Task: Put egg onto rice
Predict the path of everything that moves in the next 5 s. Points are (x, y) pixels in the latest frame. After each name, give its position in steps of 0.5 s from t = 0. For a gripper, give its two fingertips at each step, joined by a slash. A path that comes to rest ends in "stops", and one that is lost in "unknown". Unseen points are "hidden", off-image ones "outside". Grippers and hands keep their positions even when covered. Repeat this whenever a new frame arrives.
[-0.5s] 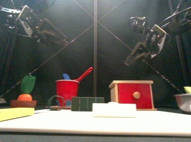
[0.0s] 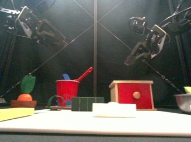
yellow egg block: (13, 114) (13, 114) (13, 114) (13, 114) (13, 114) (13, 114) (13, 114) (13, 114) (13, 114) (13, 114) (38, 76)
left gripper: (66, 43)/(65, 45) (77, 42)/(75, 48) (87, 41)/(85, 50) (76, 49)/(69, 58) (65, 58)/(52, 67) (53, 69)/(33, 77) (43, 92)/(7, 97) (39, 111)/(1, 111) (32, 114)/(0, 112) (20, 117)/(1, 114) (43, 76)/(34, 77)
right gripper: (125, 63)/(128, 65) (127, 66)/(130, 68) (129, 69)/(131, 71) (128, 71)/(131, 73) (128, 73)/(130, 75) (128, 75)/(130, 77) (129, 76)/(131, 77) (131, 75)/(133, 77) (132, 75)/(134, 77) (133, 76)/(136, 77) (133, 75)/(136, 76)

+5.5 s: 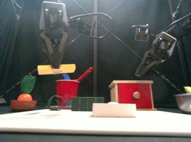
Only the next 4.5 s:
yellow egg block: (56, 69) (92, 79) (109, 84) (113, 92) (114, 96) (113, 96) (113, 99) stops
left gripper: (56, 68)/(56, 71) (90, 79)/(89, 81) (107, 84)/(106, 85) (111, 92)/(109, 93) (113, 97)/(110, 98) (112, 98)/(110, 98) (112, 102)/(109, 101) (112, 99)/(108, 100) (106, 80)/(102, 90) (92, 60)/(92, 72)
right gripper: (136, 75)/(138, 76) (144, 75)/(147, 76) (150, 71)/(153, 72) (151, 70)/(154, 72) (152, 72)/(155, 73) (154, 74)/(157, 75) (154, 74)/(157, 75) (154, 74)/(157, 75) (153, 72)/(156, 74) (147, 65)/(150, 67)

